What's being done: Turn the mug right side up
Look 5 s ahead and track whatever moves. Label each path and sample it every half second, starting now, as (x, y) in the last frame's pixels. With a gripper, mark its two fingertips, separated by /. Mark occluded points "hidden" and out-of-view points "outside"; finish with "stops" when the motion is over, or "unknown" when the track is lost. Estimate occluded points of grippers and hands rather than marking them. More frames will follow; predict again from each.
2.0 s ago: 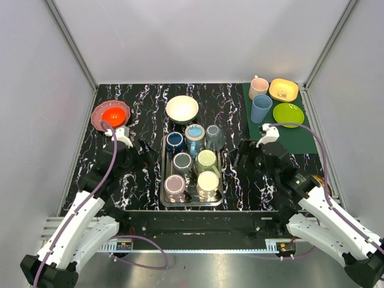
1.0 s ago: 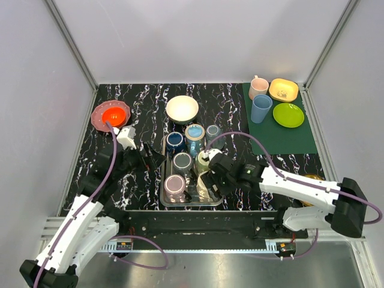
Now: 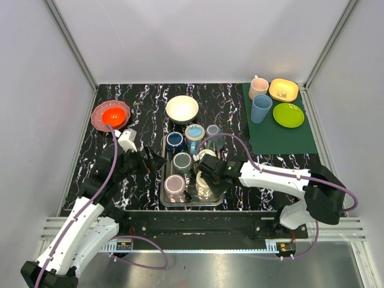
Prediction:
cream mug: (206, 184) (209, 182) (208, 167) (204, 146) (201, 127) (203, 119) (215, 132) (216, 161) (213, 182) stops
left gripper: (167, 160)/(155, 172) (166, 160)/(154, 173) (162, 153)/(151, 168) (164, 156)/(160, 161) (176, 156)/(171, 161) (186, 150)/(183, 153) (177, 150)/(177, 156) (179, 158)/(179, 161) (177, 162)/(177, 165) (179, 164)/(179, 167) (181, 165)/(180, 167)
right gripper: (211, 190)/(216, 194) (215, 188)/(219, 192) (215, 173)/(217, 177) (212, 157)/(213, 160) (201, 130)/(202, 133) (198, 125)/(199, 128) (210, 141)/(211, 144) (212, 168)/(213, 171) (210, 187)/(211, 189) (211, 190)/(212, 192) (215, 193)/(218, 196)

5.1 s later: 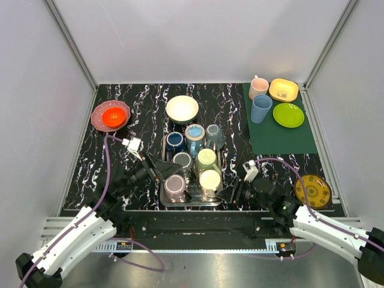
cream mug: (211, 184) (210, 183) (210, 183) hidden hidden (207, 178) (205, 167) (195, 135) (185, 123) (185, 125) (186, 120)
left gripper: (181, 165)/(181, 167) (182, 166)/(181, 169) (181, 169)/(180, 172) (180, 170)/(179, 172) (180, 170)/(179, 173) (179, 170)/(178, 172) (177, 168)/(176, 171) (175, 157)/(175, 163) (187, 149)/(186, 153) (186, 142)/(185, 145) (186, 138)/(185, 141)
right gripper: (215, 193)/(218, 196) (216, 190)/(223, 197) (203, 185)/(214, 200) (201, 185)/(213, 199) (203, 186)/(212, 195) (210, 185)/(214, 189) (211, 179)/(214, 182) (196, 151)/(198, 154) (185, 140)/(187, 143) (186, 141)/(187, 144) (189, 139)/(191, 143)

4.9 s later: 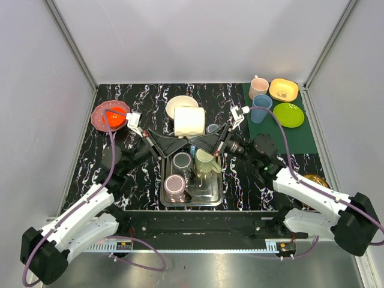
cream mug: (189, 122) (167, 112) (145, 106) (147, 106) (149, 107) stops
light green mug: (206, 160) (206, 160) (206, 160) (206, 160) (206, 160) (206, 160) (206, 160) (205, 160) (204, 159) (197, 148) (190, 134)
left gripper: (188, 140)/(187, 142) (170, 128)/(167, 130) (148, 110)/(145, 113) (150, 110)/(145, 114) (152, 111)/(146, 115) (155, 113)/(146, 117) (154, 139)/(146, 148) (155, 142)/(147, 151) (154, 143)/(146, 152) (154, 140)/(147, 154) (165, 142)/(162, 149)
right gripper: (188, 139)/(190, 143) (197, 138)/(201, 145) (216, 143)/(226, 158) (212, 145)/(222, 161) (209, 147)/(218, 164) (206, 149)/(214, 168) (205, 158)/(217, 172) (208, 161)/(215, 168) (211, 164)/(215, 168) (205, 157)/(208, 160) (197, 146)/(198, 149)

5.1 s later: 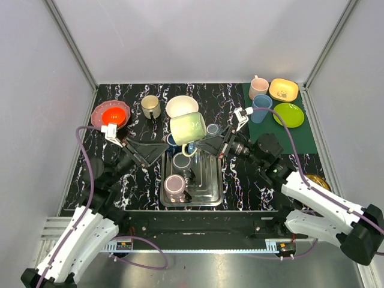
light green mug: (188, 130) (182, 125) (183, 121) (169, 111) (135, 95) hidden (146, 126) stops
left gripper: (169, 143)/(167, 148) (181, 144)/(181, 149) (188, 140)/(186, 144) (175, 129)/(174, 132) (145, 113)/(142, 116) (146, 133)/(143, 135) (151, 137)/(146, 139) (151, 137)/(144, 143) (152, 142)/(143, 150) (152, 150)/(144, 161) (151, 151)/(143, 161)
right gripper: (194, 142)/(196, 145) (187, 138)/(188, 141) (188, 136)/(189, 139) (194, 132)/(198, 139) (204, 130)/(214, 143) (214, 140)/(223, 154) (214, 143)/(223, 157) (209, 147)/(217, 163) (198, 156)/(207, 174) (185, 170)/(196, 183) (188, 170)/(194, 176)

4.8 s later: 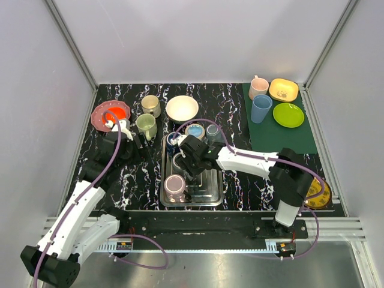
dark grey mug: (183, 165) (188, 154) (194, 141) (204, 122) (198, 116) (196, 112) (200, 112) (203, 115) (160, 120) (140, 135) (145, 146)
left gripper: (152, 151)/(144, 161) (148, 149)/(140, 162) (143, 146)/(136, 162) (153, 141)/(149, 157) (181, 138)/(178, 147) (201, 134)/(199, 138) (203, 132)/(201, 135) (202, 134)/(200, 137) (162, 138)/(160, 141) (142, 151)/(139, 154) (148, 159)/(144, 161)
right gripper: (185, 171)/(193, 179) (193, 164)/(198, 169) (199, 155)/(203, 159) (206, 137)/(208, 140) (202, 131)/(203, 134) (199, 127)/(201, 130) (202, 128)/(203, 132) (202, 135)/(204, 140) (208, 141)/(216, 150) (212, 146)/(224, 157) (211, 153)/(222, 165)

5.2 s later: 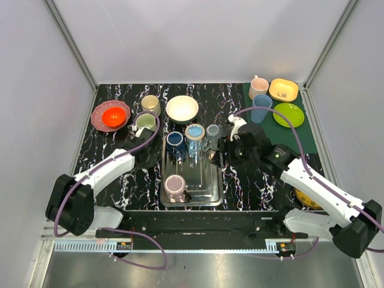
mauve mug: (176, 187) (176, 187) (175, 187) (175, 184) (187, 158) (199, 132) (191, 126) (189, 124) (188, 121) (165, 121) (128, 121)
left gripper: (150, 163)/(146, 164) (155, 161)/(145, 168) (148, 158)/(139, 169) (148, 159)/(139, 170) (148, 154)/(140, 167) (149, 149)/(142, 165) (175, 148)/(174, 154) (187, 143)/(187, 149) (192, 141)/(191, 144) (170, 140)/(168, 143) (136, 138)/(133, 141)
right gripper: (211, 157)/(221, 168) (199, 167)/(207, 185) (179, 185)/(193, 200) (182, 189)/(187, 193) (192, 168)/(195, 172) (202, 148)/(204, 151) (197, 142)/(198, 145) (195, 140)/(196, 143) (194, 139)/(195, 143) (200, 142)/(204, 150) (209, 144)/(221, 156)

